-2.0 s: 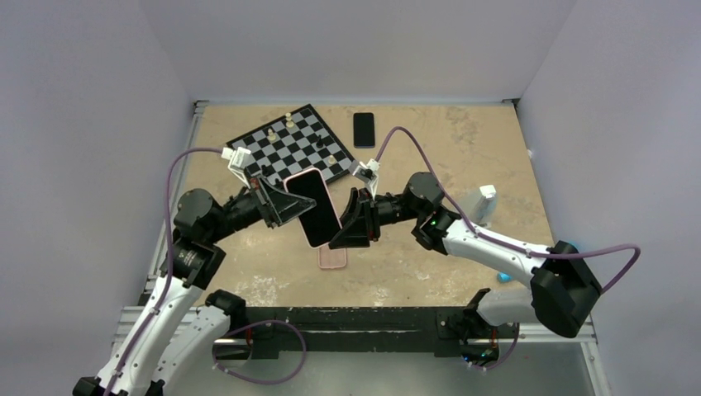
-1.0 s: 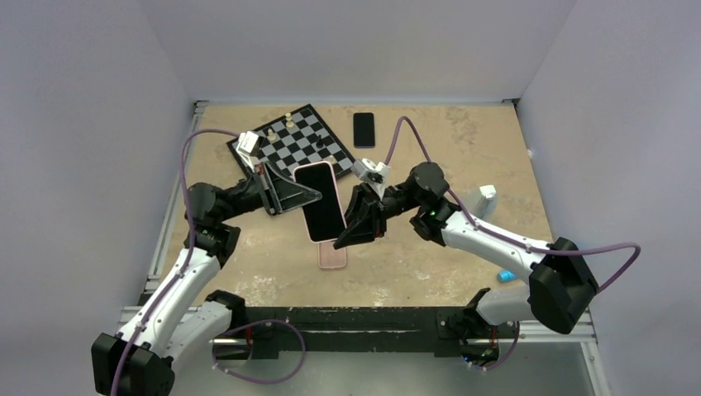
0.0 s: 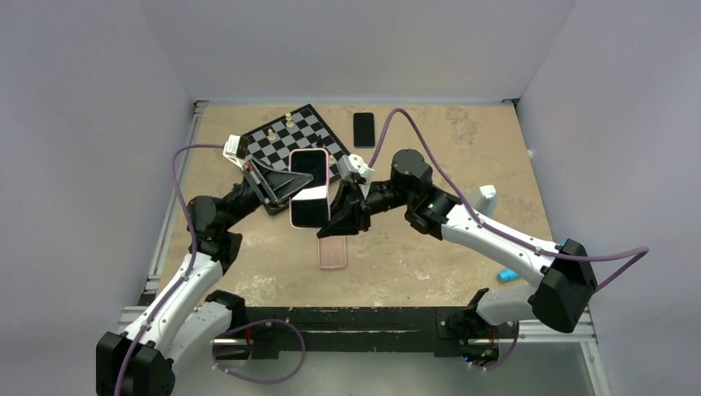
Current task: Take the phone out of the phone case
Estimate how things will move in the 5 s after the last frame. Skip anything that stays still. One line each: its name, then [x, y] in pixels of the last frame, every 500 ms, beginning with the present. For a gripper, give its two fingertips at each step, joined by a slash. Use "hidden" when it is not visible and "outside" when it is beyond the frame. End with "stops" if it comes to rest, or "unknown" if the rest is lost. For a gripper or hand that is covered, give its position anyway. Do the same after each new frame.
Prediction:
black smartphone: [309, 188] [305, 181] [303, 172] [301, 168] [299, 164] [297, 164] [293, 162] [289, 161] [292, 169] [299, 178] [303, 183]
pink phone case: [309, 188] [305, 181] [303, 172] [301, 168] [299, 164] [297, 164] [293, 162] [289, 161] [292, 169] [299, 178] [303, 183]
robot's left gripper: [315, 178]/[314, 177] [298, 170]/[297, 170] [303, 160]/[302, 160] [297, 154]/[295, 154] [298, 153]/[296, 152] [295, 152]/[293, 152] [296, 151]/[294, 151] [287, 149]/[285, 148] [288, 156]/[286, 154] [298, 166]/[296, 165] [302, 169]/[302, 169]
robot's right gripper: [317, 229]/[316, 225] [317, 217]/[318, 213] [308, 218]/[314, 199] [296, 200]/[300, 193] [308, 202]/[314, 194] [300, 206]/[307, 195] [299, 202]/[305, 188] [290, 194]/[291, 193] [290, 201]/[291, 198] [315, 206]/[317, 201] [316, 230]/[318, 213]

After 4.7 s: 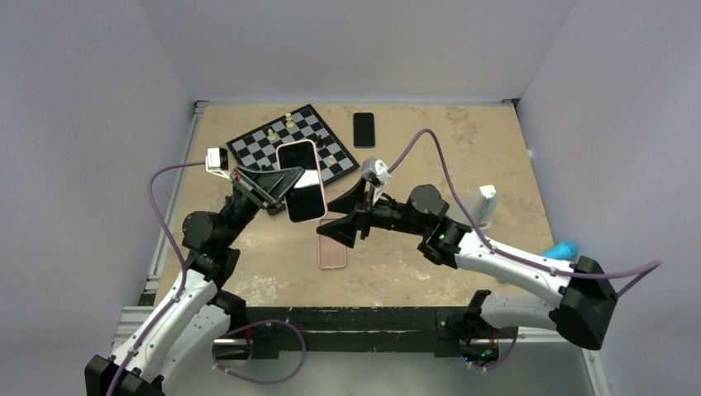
robot's left gripper: [302, 167]/[301, 167] [303, 170]/[303, 170] [302, 166]/[301, 165] [298, 160]/[297, 159] [296, 154]/[295, 153] [307, 169]/[307, 168] [310, 167]/[310, 166] [310, 166]/[310, 165] [306, 164]/[306, 163] [307, 166]/[307, 164] [315, 184]/[315, 184]
robot's right gripper: [317, 228]/[323, 208] [311, 223]/[311, 218] [308, 216]/[308, 210] [306, 210]/[304, 203] [301, 203]/[301, 199] [329, 223]/[335, 216] [330, 215]/[331, 213] [329, 213]/[329, 212] [320, 210]/[322, 208] [310, 207]/[312, 206] [309, 210]/[309, 210]

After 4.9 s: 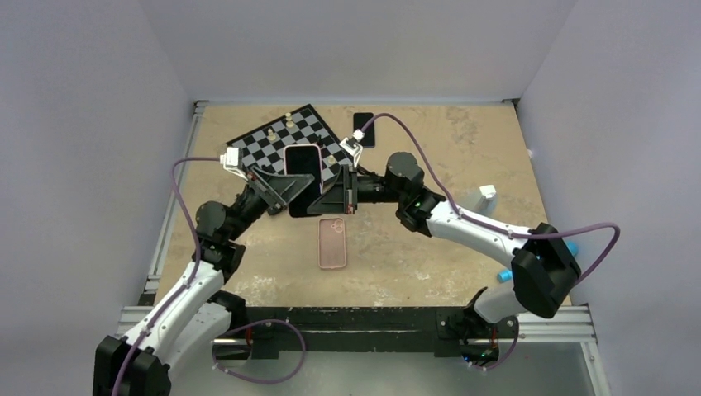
black smartphone: [303, 180] [316, 175] [317, 174] [317, 175] [318, 173] [319, 175] [331, 175] [351, 170] [350, 174] [348, 176] [358, 156]
pink phone case: [303, 180] [316, 175] [317, 174] [317, 175] [318, 173] [318, 174] [317, 195] [317, 229] [322, 235] [329, 240] [330, 242]
robot's left gripper: [312, 176]/[312, 176] [301, 211]/[307, 221] [303, 211]/[310, 219] [306, 208]/[309, 213] [306, 205]/[311, 210] [312, 196]/[313, 198] [292, 194]/[294, 194] [309, 246]/[311, 245] [317, 249]/[319, 248] [322, 255]/[324, 253] [320, 262]/[327, 254]
robot's right gripper: [308, 210]/[308, 210] [318, 204]/[318, 204] [318, 205]/[318, 205] [320, 206]/[319, 206] [321, 207]/[321, 207] [320, 207]/[320, 207] [334, 217]/[334, 217] [352, 200]/[352, 199] [349, 203]/[349, 203] [348, 204]/[348, 204] [358, 182]/[358, 182]

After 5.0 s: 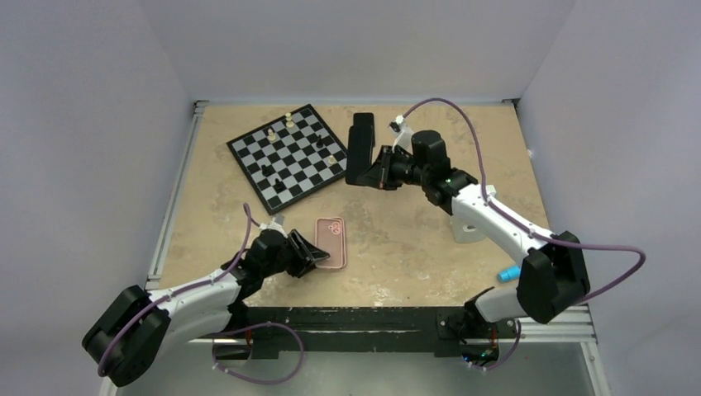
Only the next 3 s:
black smartphone: [359, 154] [381, 131] [382, 130] [384, 126] [386, 132] stops
robot's left gripper: [320, 262]/[328, 254] [315, 264]/[334, 249] [305, 270]/[328, 258] [303, 238]/[326, 231] [299, 224]/[323, 218] [289, 210]/[314, 208] [260, 201]/[289, 201]
robot's right gripper: [359, 180]/[359, 180] [381, 153]/[382, 153] [385, 149]/[385, 149] [385, 143]/[387, 143] [385, 143]/[395, 144] [396, 143]/[416, 144] [418, 169]/[447, 165]

